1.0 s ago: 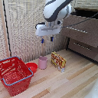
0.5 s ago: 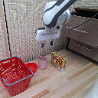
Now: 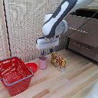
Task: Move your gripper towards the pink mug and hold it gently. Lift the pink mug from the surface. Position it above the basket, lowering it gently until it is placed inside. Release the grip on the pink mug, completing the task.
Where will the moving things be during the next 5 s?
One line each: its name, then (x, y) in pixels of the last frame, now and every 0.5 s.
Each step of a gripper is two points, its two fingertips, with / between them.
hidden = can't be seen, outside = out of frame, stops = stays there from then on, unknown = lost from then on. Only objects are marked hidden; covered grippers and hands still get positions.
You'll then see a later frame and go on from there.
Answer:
pink mug: (43, 63) (43, 63) (43, 63) (43, 64) (43, 61) (45, 54) (43, 45) (40, 35) (28, 39) (18, 47) (9, 61)
gripper: (52, 52)/(44, 54) (53, 57)/(46, 59) (53, 62)/(45, 64) (51, 63)/(45, 65) (49, 61)/(48, 61) (51, 52)/(51, 52) (49, 41)/(49, 41) (44, 33)/(44, 33) (34, 34)/(34, 34) (21, 41)/(21, 41) (13, 56)/(13, 56)

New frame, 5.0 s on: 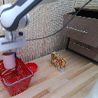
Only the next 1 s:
pink mug: (9, 61) (9, 73) (9, 77)
gripper: (13, 56)/(13, 56) (12, 68)/(12, 69) (12, 72)/(11, 72)

